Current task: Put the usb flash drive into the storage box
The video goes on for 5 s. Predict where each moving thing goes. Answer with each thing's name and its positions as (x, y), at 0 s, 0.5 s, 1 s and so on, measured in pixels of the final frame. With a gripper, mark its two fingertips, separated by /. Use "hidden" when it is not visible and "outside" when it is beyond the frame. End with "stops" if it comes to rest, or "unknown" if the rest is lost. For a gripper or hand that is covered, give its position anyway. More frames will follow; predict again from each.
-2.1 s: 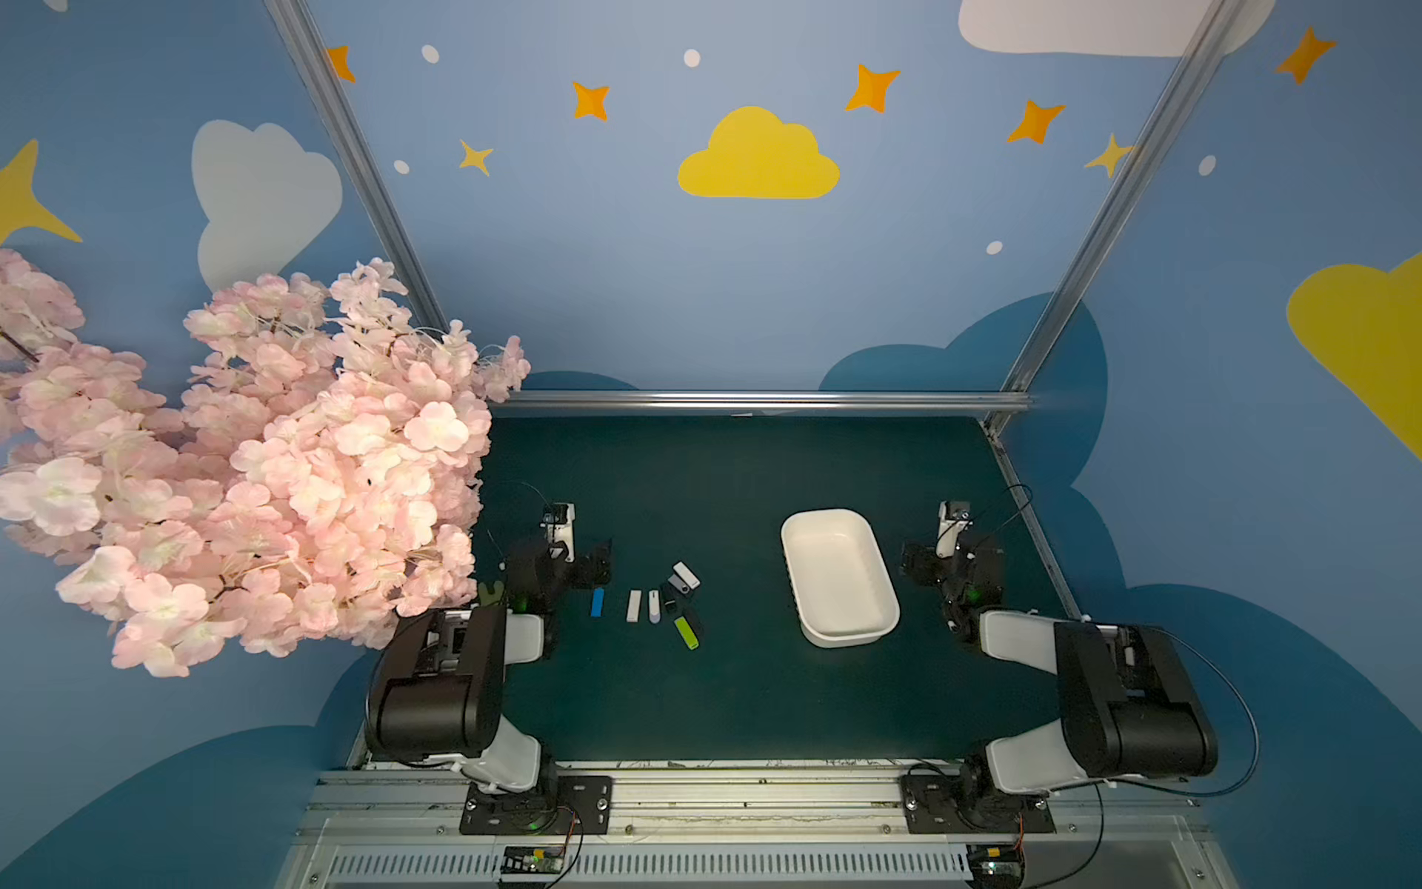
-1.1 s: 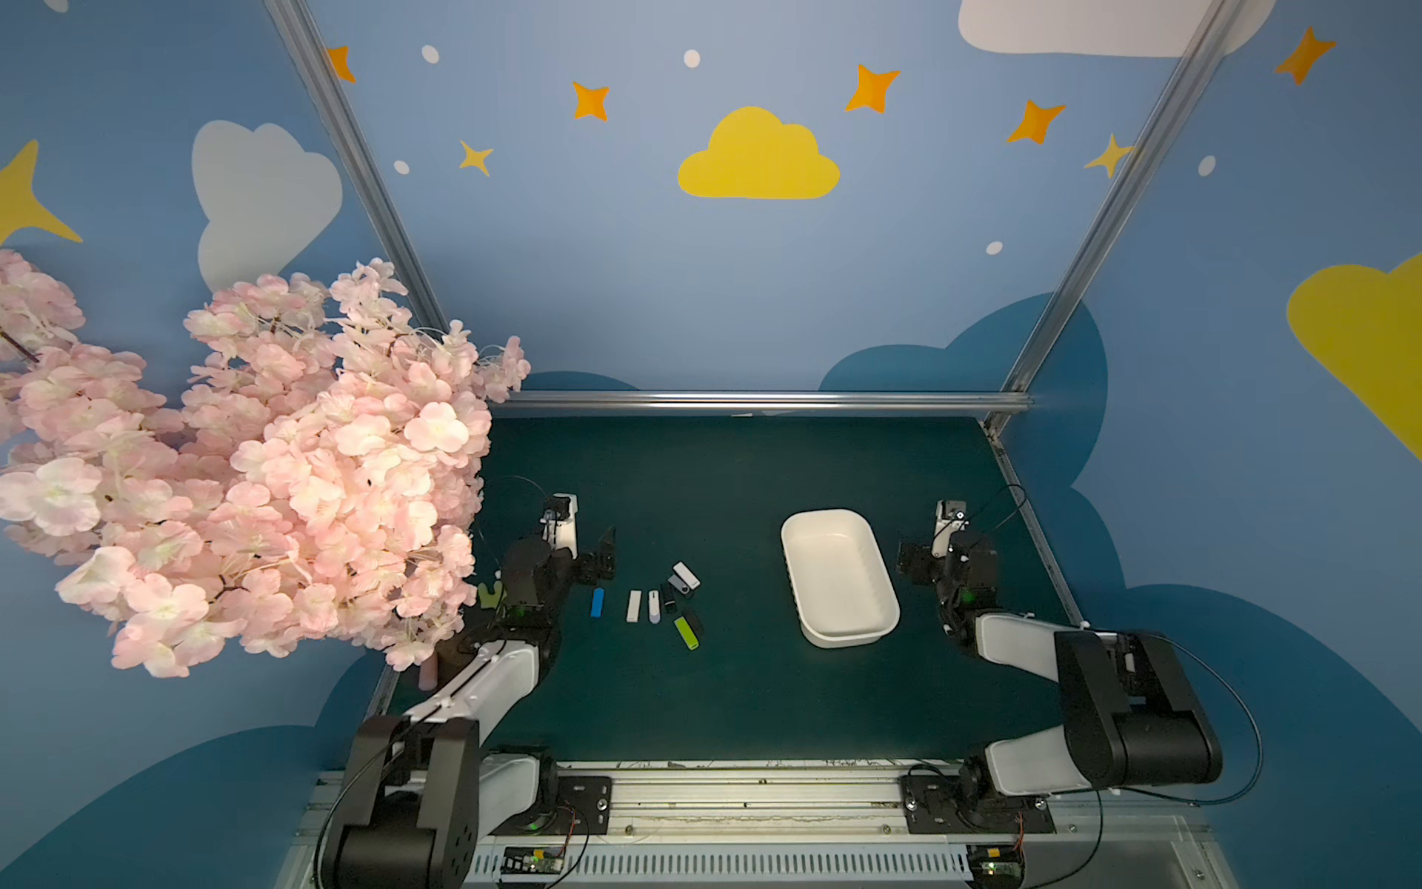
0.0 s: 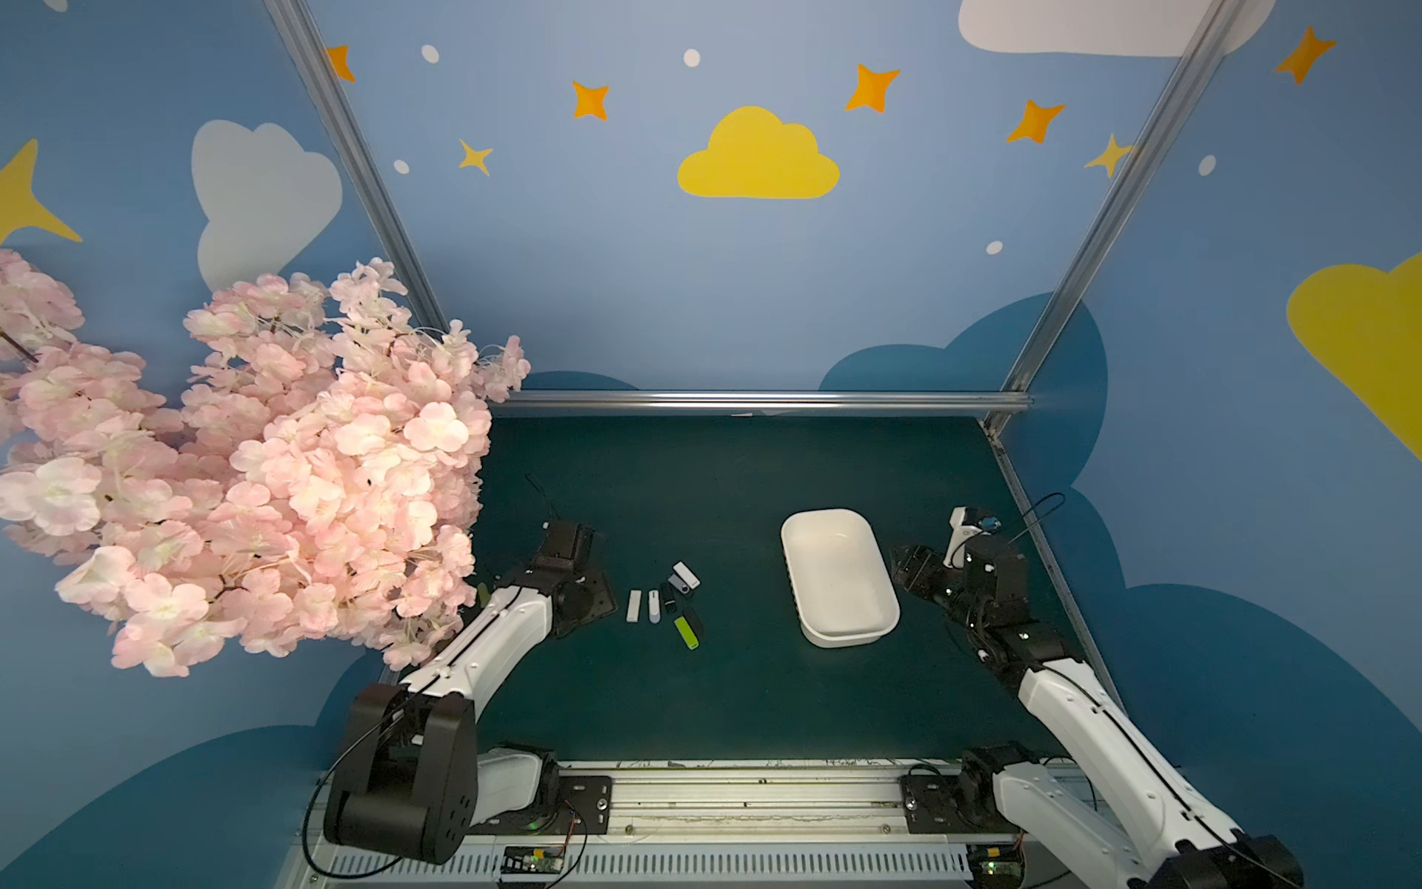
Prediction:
blue flash drive: hidden (598, 600) (598, 600) (604, 600) hidden hidden (824, 578) (817, 569) (802, 556) hidden hidden
left gripper: (587, 587)/(607, 587) (587, 601)/(607, 601) (589, 602)/(604, 602) (598, 600)/(611, 600) (711, 542)/(724, 545) (829, 549)/(842, 551) (822, 568)/(835, 572) (812, 565)/(825, 569) (798, 553)/(811, 558) (746, 571)/(764, 577) (652, 605)/(672, 610)
right gripper: (898, 551)/(913, 545) (893, 549)/(909, 542) (893, 549)/(909, 542) (893, 549)/(909, 542) (893, 549)/(909, 542) (895, 549)/(911, 542) (895, 549)/(911, 542) (895, 549)/(911, 542) (895, 549)/(911, 542) (863, 548)/(878, 541) (802, 546)/(817, 537)

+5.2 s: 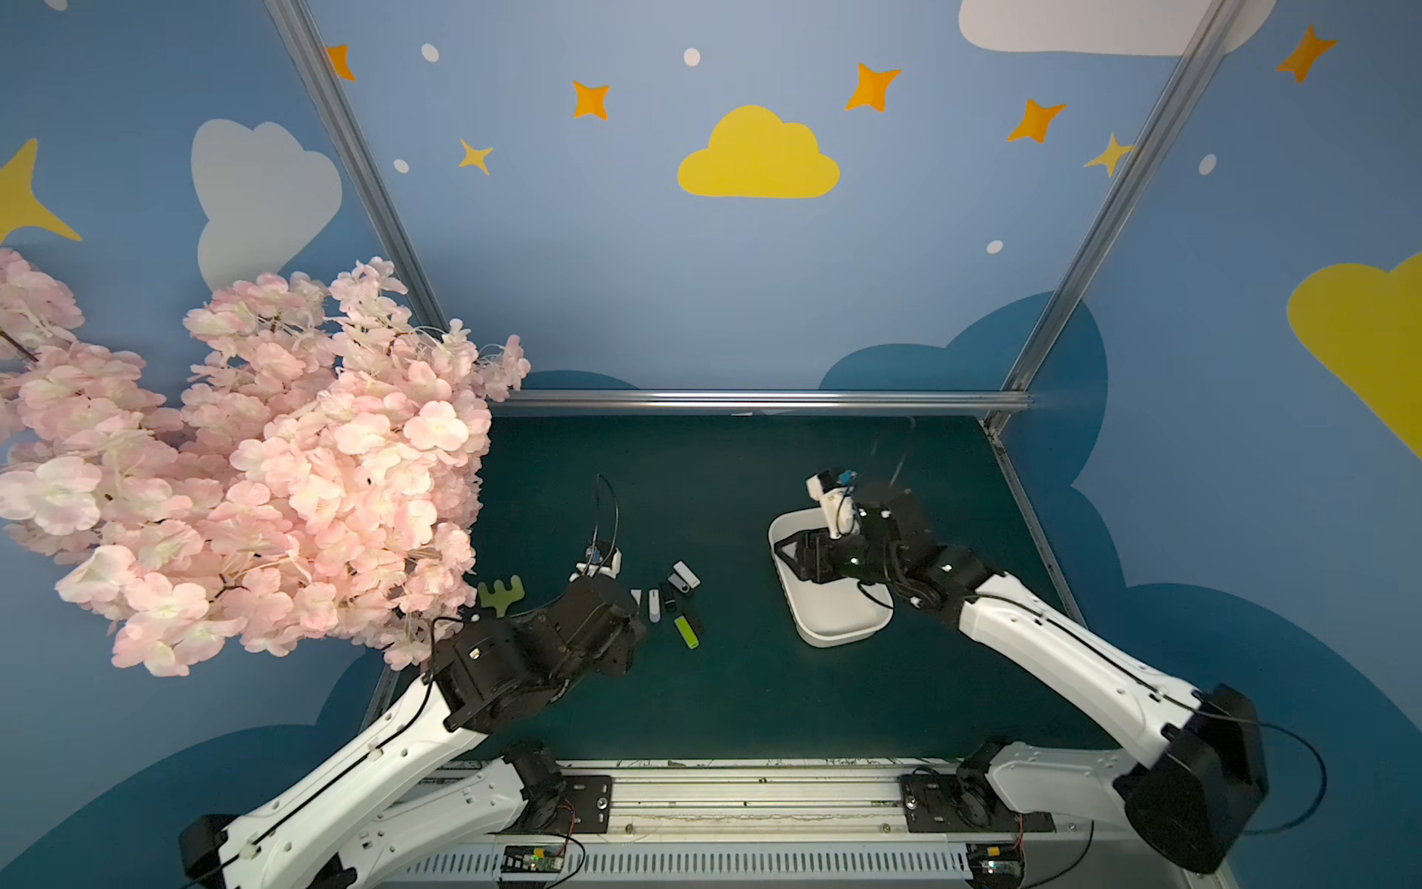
black flash drive: (684, 607) (684, 607) (684, 607) (684, 607) hidden hidden hidden hidden hidden (811, 556) (811, 556)
right gripper: (773, 545)/(789, 536) (708, 587)/(722, 576) (691, 601)/(706, 592) (680, 610)/(696, 601) (678, 611)/(693, 603) (679, 612)/(693, 606) (701, 606)/(714, 600) (784, 556)/(798, 552) (812, 548)/(825, 546) stops

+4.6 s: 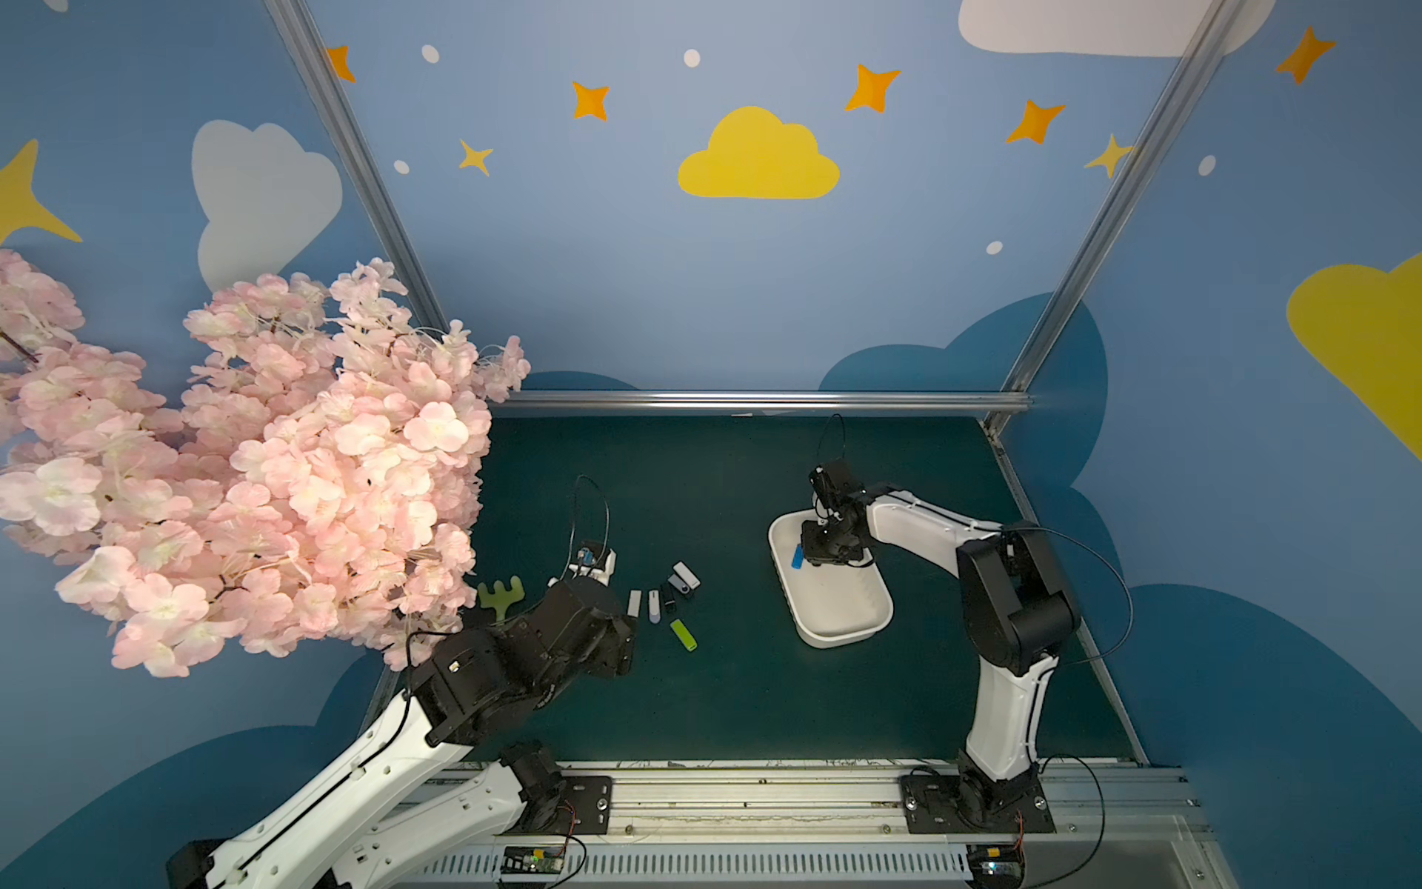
left gripper: (604, 618)/(624, 622) (608, 618)/(628, 622) (625, 614)/(645, 616) (633, 613)/(653, 616) (625, 609)/(645, 611) (625, 607)/(644, 609) (629, 604)/(642, 606) (668, 557)/(681, 559) (759, 550)/(772, 553) (788, 568)/(802, 571) (800, 575)/(814, 580)
right gripper: (804, 553)/(818, 553) (804, 553)/(821, 553) (833, 549)/(851, 547) (838, 545)/(855, 543) (838, 545)/(855, 542) (833, 547)/(851, 544) (832, 544)/(850, 542) (852, 538)/(869, 536) (865, 541)/(882, 538) (886, 551)/(902, 546) (894, 556)/(910, 549)

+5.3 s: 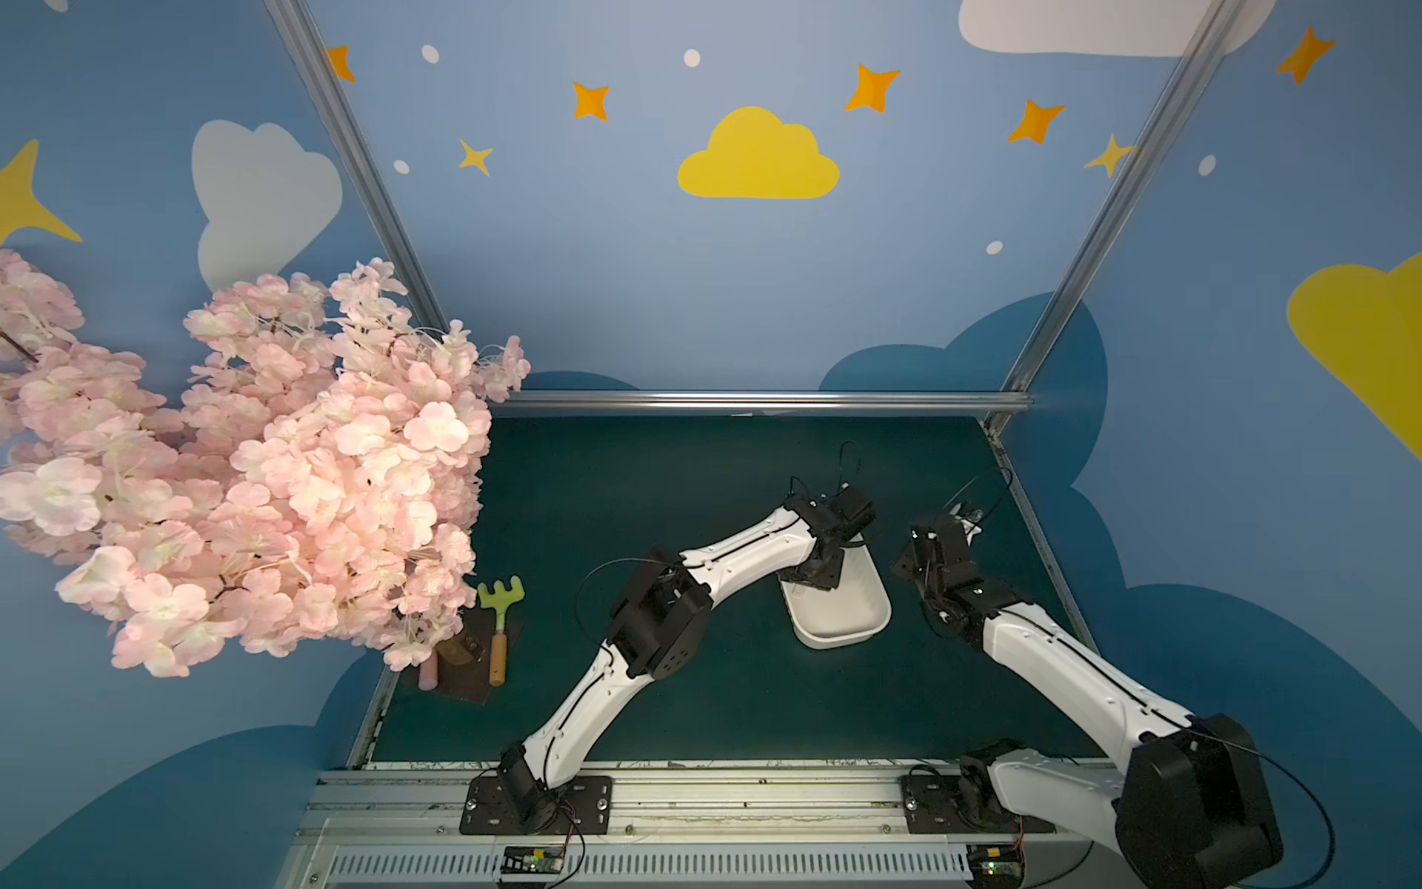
lime green flash drive: hidden (682, 636) (682, 636) hidden hidden hidden hidden hidden hidden hidden (826, 560)
left gripper: (798, 573)/(813, 580) (710, 518)/(728, 522) (593, 580)/(613, 582) (578, 593)/(598, 596) stops
right gripper: (893, 556)/(909, 549) (873, 548)/(888, 541) (740, 567)/(755, 558) (678, 633)/(695, 622) (674, 638)/(690, 628) (676, 641)/(690, 632) (710, 616)/(723, 608) (800, 559)/(813, 555) (817, 554)/(830, 552) stops

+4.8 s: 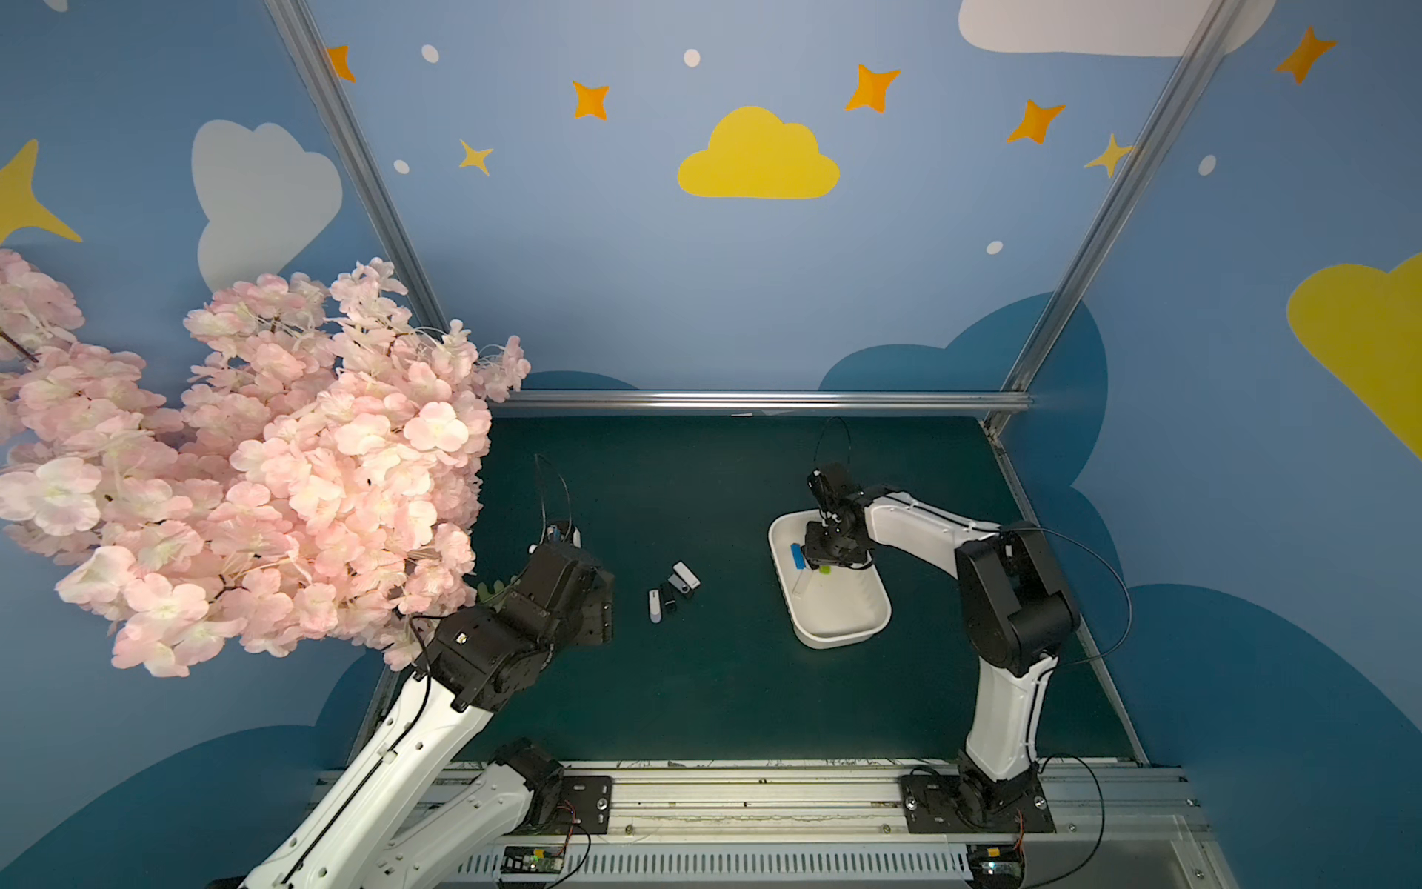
left gripper: (587, 593)/(607, 596) (589, 593)/(609, 596) (609, 596)/(629, 598) (643, 609)/(663, 611) (645, 606)/(664, 609) (647, 605)/(660, 607) (642, 605)/(655, 607) (733, 556)/(747, 558) (827, 562)/(840, 567) (824, 582)/(837, 587) (817, 585)/(831, 589)
right gripper: (818, 558)/(831, 556) (818, 558)/(838, 556) (820, 549)/(838, 547) (835, 551)/(852, 549) (831, 549)/(848, 547) (829, 549)/(847, 547) (829, 549)/(847, 547) (858, 540)/(875, 538) (891, 558)/(907, 551) stops

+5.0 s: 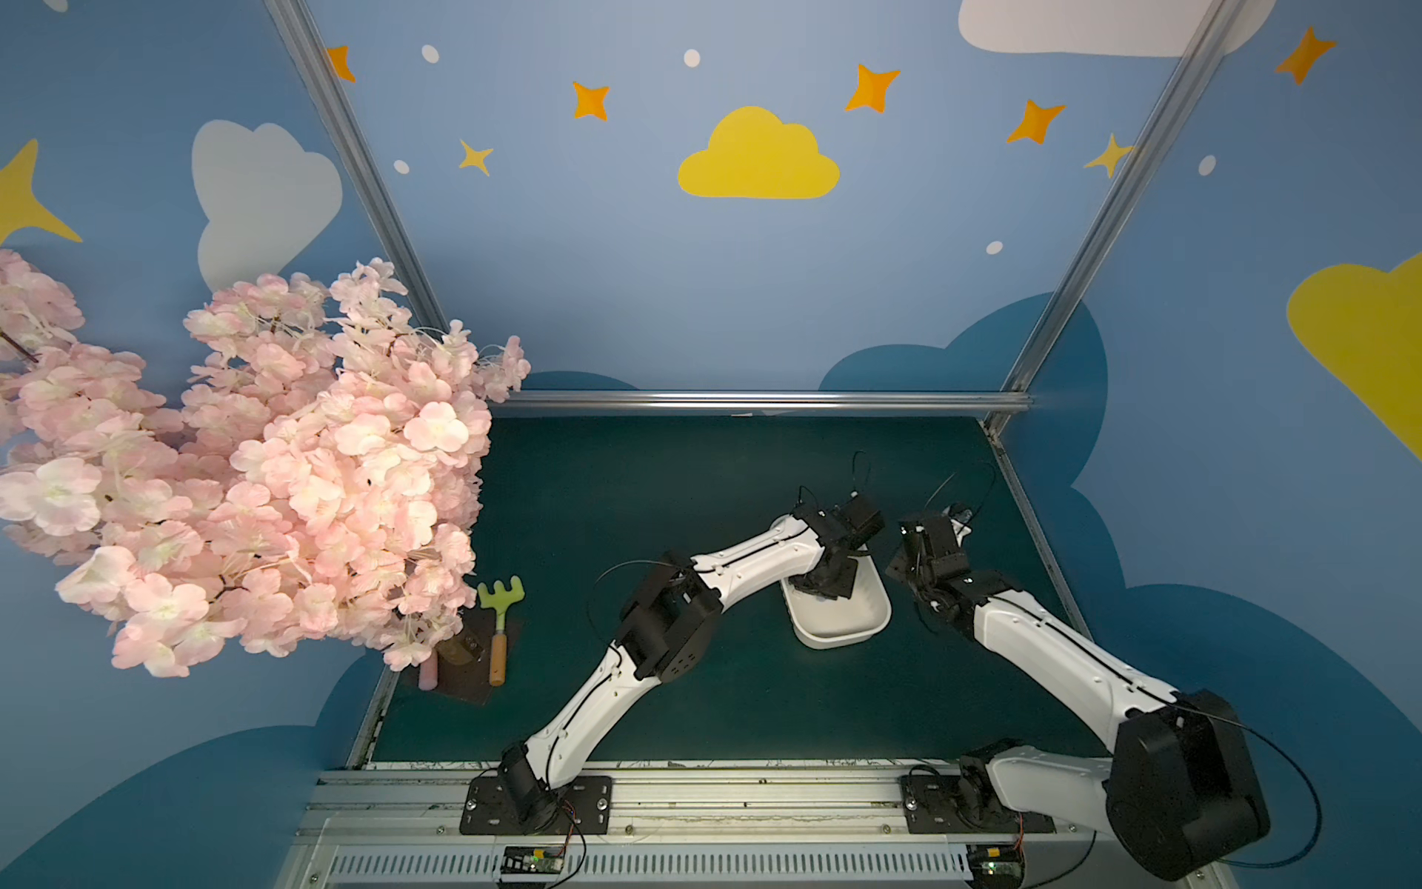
left gripper: (818, 585)/(831, 589) (813, 585)/(831, 591) (791, 544)/(809, 550) (635, 580)/(655, 585) (572, 605)/(592, 609) stops
right gripper: (886, 556)/(902, 549) (884, 556)/(900, 549) (877, 554)/(892, 547) (785, 550)/(800, 541) (694, 572)/(710, 563) (666, 595)/(683, 586) (658, 600)/(675, 591) (658, 602)/(675, 593) (660, 602)/(673, 595) (696, 588)/(710, 582) (773, 549)/(787, 545)

